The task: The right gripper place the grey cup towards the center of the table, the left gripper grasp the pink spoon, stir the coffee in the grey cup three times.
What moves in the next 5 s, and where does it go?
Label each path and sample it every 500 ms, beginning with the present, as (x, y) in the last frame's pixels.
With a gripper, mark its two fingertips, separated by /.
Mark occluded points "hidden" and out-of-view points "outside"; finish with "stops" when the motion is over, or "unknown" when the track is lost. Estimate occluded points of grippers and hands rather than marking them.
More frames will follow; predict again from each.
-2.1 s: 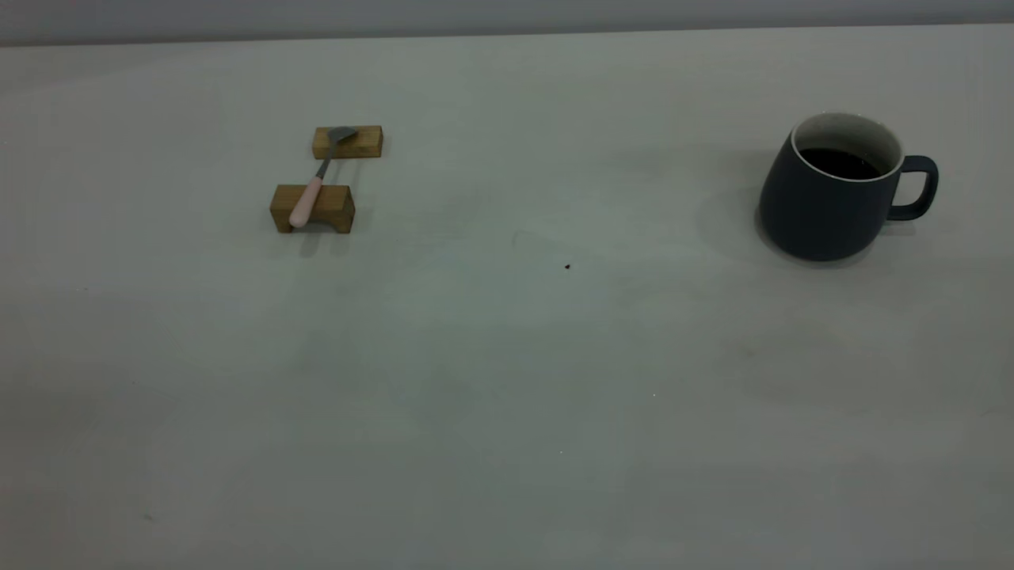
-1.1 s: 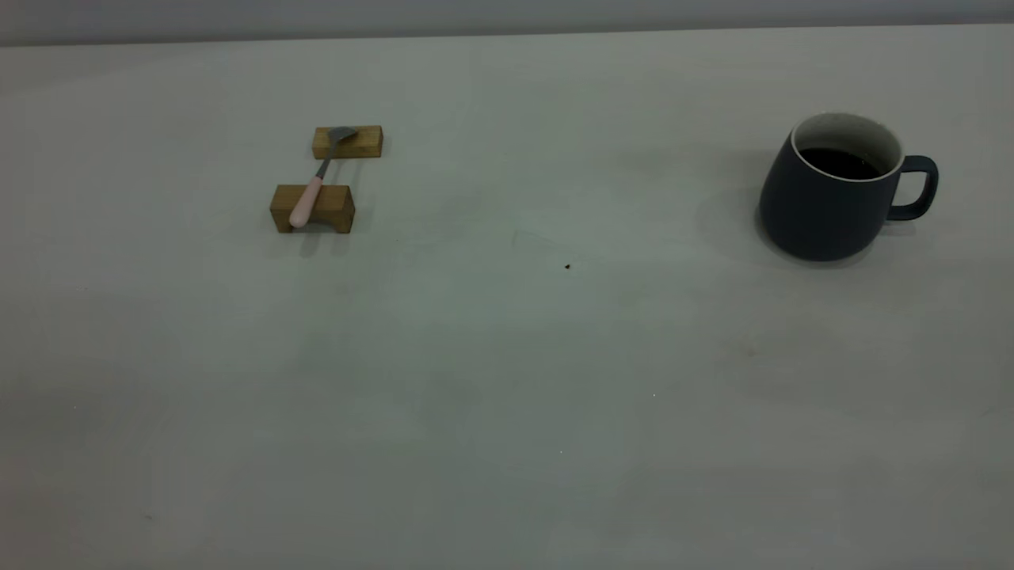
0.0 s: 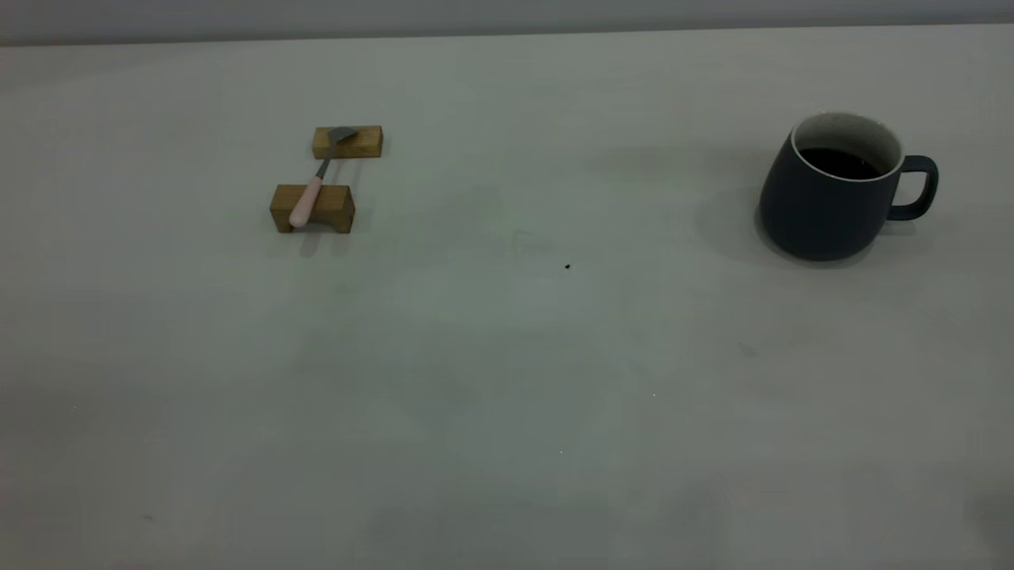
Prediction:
grey cup with coffee: (837, 187) (837, 187) (837, 187) (837, 187) (834, 188) (827, 191) (766, 196) (651, 201) (597, 201) (580, 192) (581, 194)
robot's right gripper: outside outside (963, 181)/(994, 118) (927, 198)/(929, 136) (907, 222)/(909, 171) (896, 219)/(898, 203) (836, 228)/(840, 214) (708, 222)/(713, 208) (642, 222)/(650, 208) (631, 214)/(640, 200) (631, 214)/(640, 200)

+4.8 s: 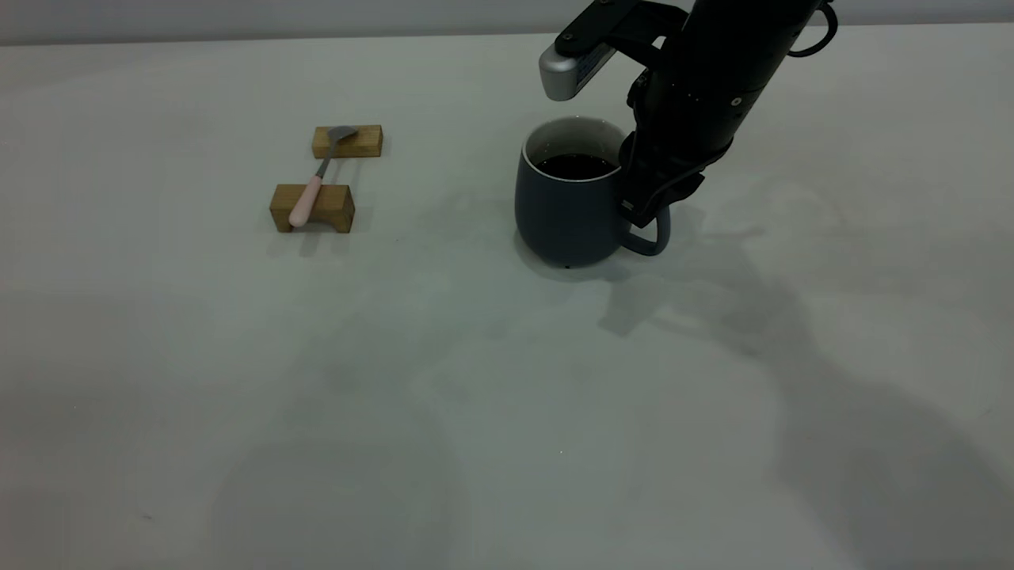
robot's right gripper: (631, 214)/(640, 200) (633, 212)/(642, 199) (633, 218)/(642, 203) (611, 228)/(647, 185) (694, 18)/outside outside outside outside outside outside outside

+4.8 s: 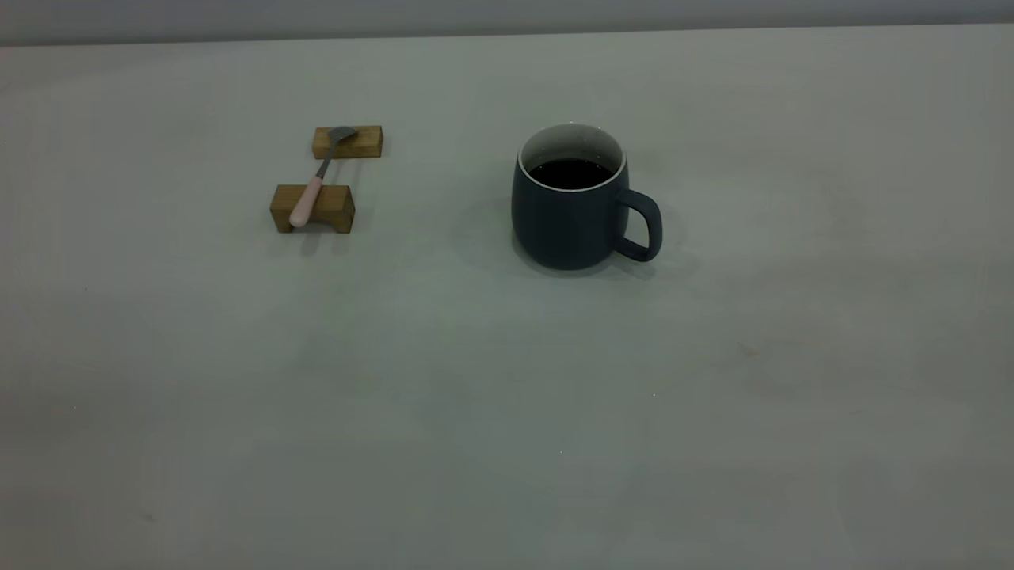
pink-handled spoon: (320, 177) (320, 177) (320, 177) (320, 177) (320, 177) (319, 177) (318, 160) (360, 107) (487, 53) (563, 90) (573, 122)
robot's left gripper: outside outside outside (149, 121)/(232, 124) (247, 192)/(314, 197) (272, 225)/(324, 227) (295, 220)/(314, 220) (340, 141)/(360, 130) outside (589, 39)/(592, 27) (613, 61)/(614, 47)

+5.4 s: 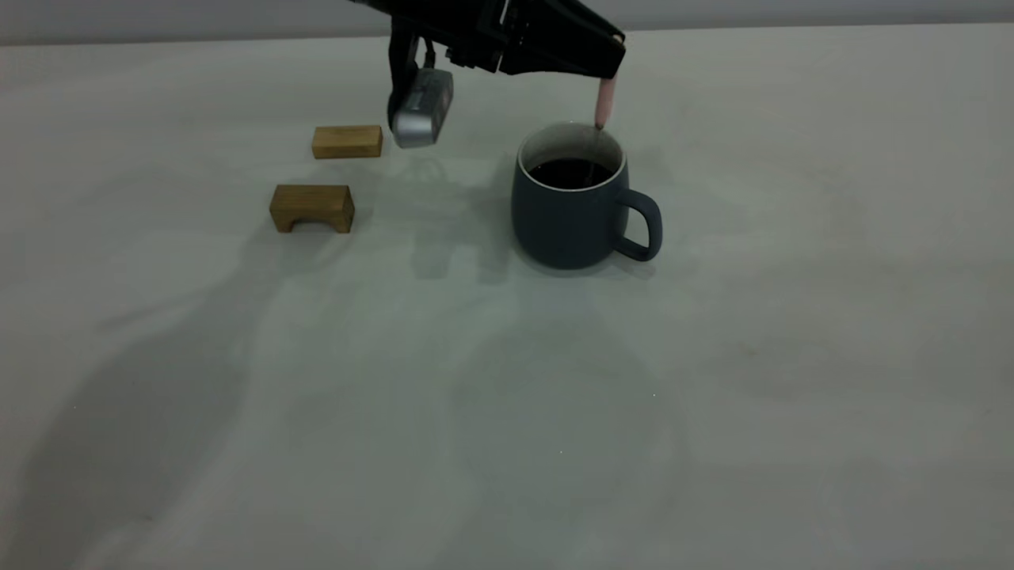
pink-handled spoon: (599, 135) (598, 108) (599, 112) (600, 124) (580, 130) (585, 136) (587, 151) (592, 158) (604, 161) stops
robot's left gripper: (619, 81)/(619, 71) (614, 53)/(614, 42) (619, 81)/(618, 74) (615, 73)/(616, 61) (605, 101)/(605, 93) (622, 93)/(626, 80) (616, 132)/(621, 120) (604, 138)/(616, 111) outside outside outside

